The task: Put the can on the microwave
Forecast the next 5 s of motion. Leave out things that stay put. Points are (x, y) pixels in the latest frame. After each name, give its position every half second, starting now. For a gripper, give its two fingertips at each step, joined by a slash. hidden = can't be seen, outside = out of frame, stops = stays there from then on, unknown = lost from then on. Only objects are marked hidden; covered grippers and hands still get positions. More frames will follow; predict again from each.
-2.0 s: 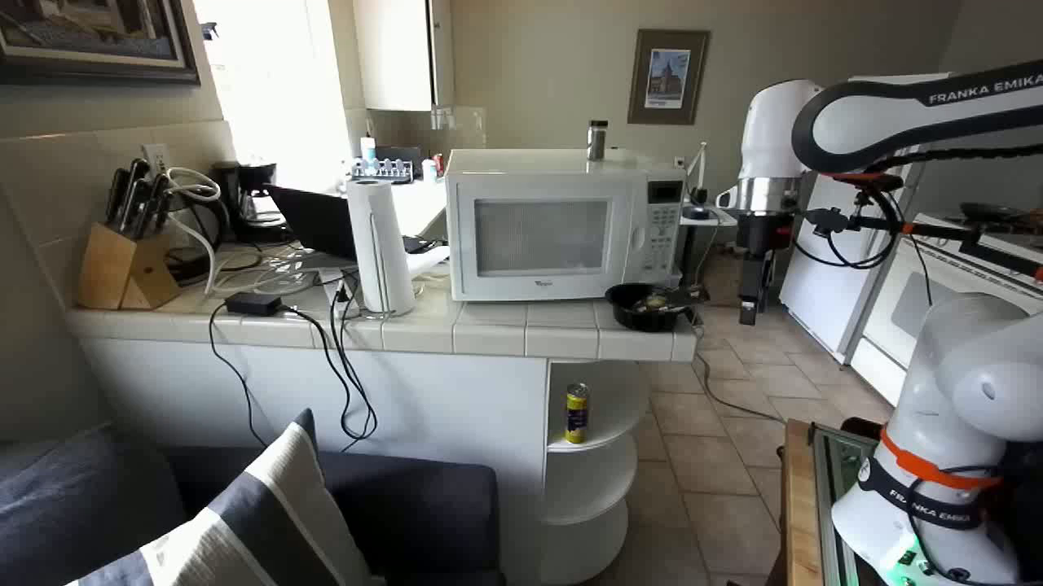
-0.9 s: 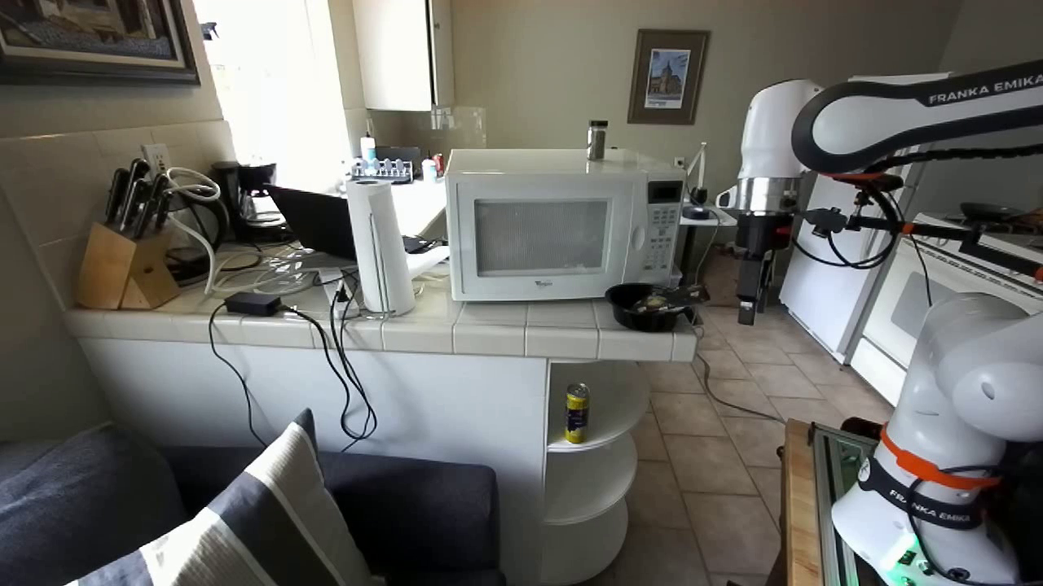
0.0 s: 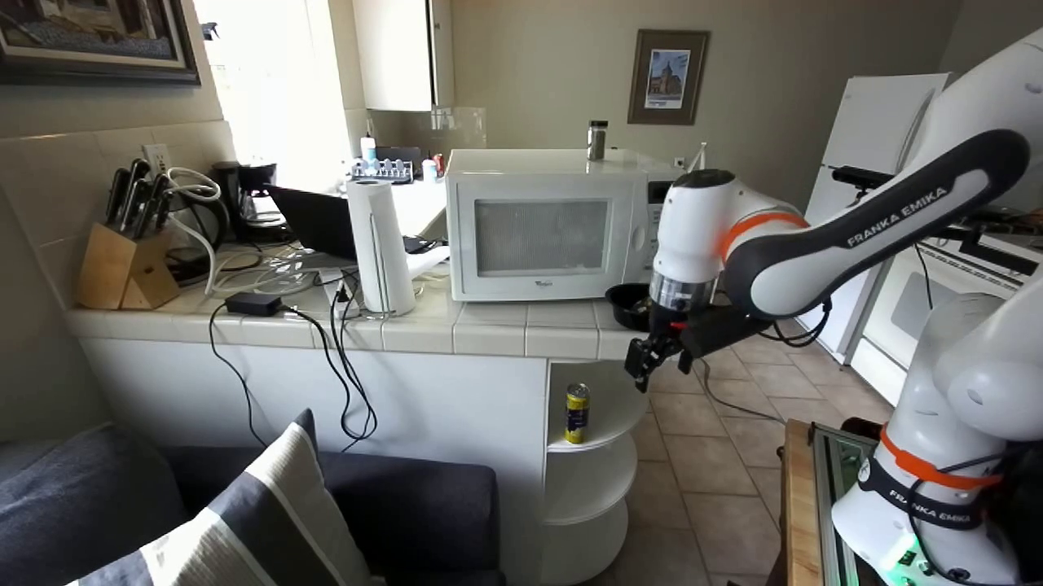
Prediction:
gripper: (681, 371)/(642, 389) (672, 389)/(633, 409) (676, 397)/(638, 417) (673, 397)/(635, 417) (641, 395)/(603, 410) (618, 409)/(580, 418) (604, 418)/(567, 424) (600, 412)/(564, 417) (594, 404)/(559, 410) stops

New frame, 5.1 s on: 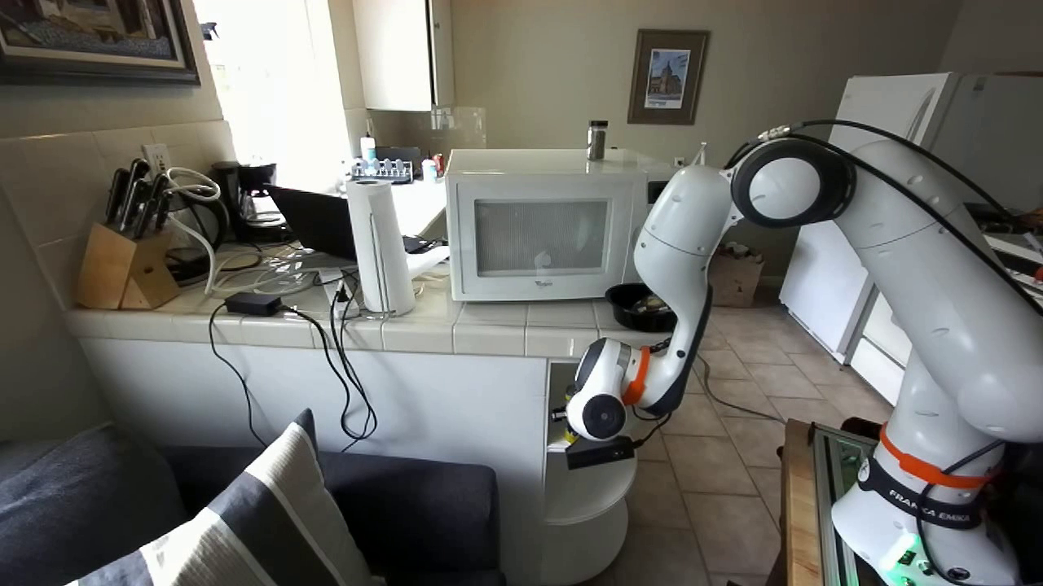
yellow and blue can: (575, 413) (584, 430) (590, 438) (580, 379) (570, 321) (570, 263) (594, 206) (610, 151) (606, 118) (594, 110) (574, 108)
gripper: (588, 406)/(565, 410) (597, 421)/(573, 427) (601, 425)/(576, 433) (594, 382)/(567, 389) (587, 314)/(557, 320) (583, 245)/(552, 250) (612, 190)/(579, 193) (634, 123)/(599, 125) (631, 100)/(597, 103) (629, 100)/(595, 103) (585, 85)/(552, 87)

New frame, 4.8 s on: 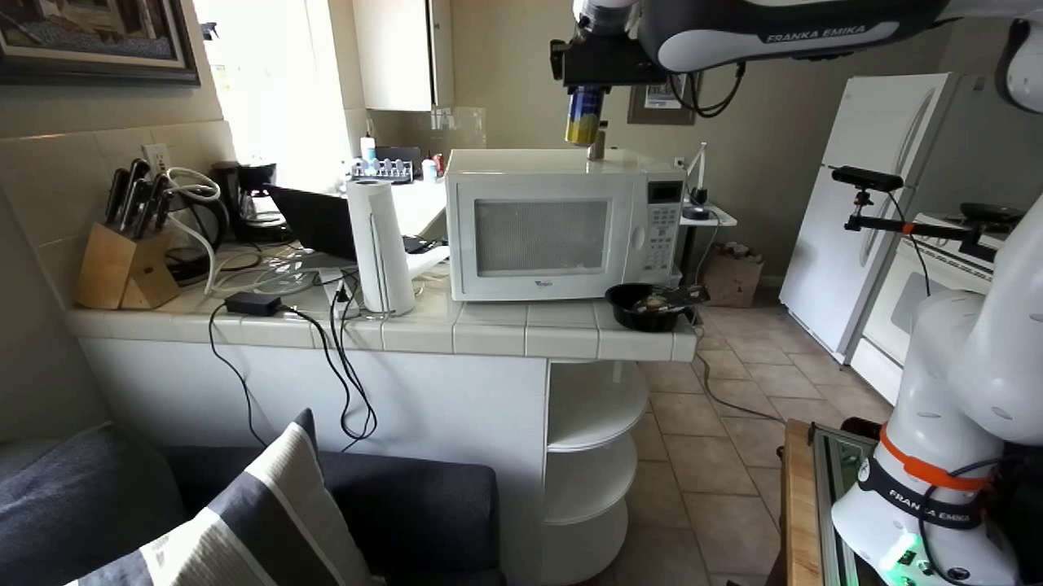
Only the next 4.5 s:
yellow and blue can: (587, 106) (556, 112) (525, 119) (500, 124) stops
gripper: (606, 85)/(573, 86) (554, 92)/(523, 95) (533, 99)/(504, 100) (515, 115)/(488, 115) (513, 115)/(480, 114) (530, 105)/(488, 108) (521, 101)/(476, 106) (529, 99)/(483, 105) (538, 88)/(500, 94) (560, 130)/(528, 130)

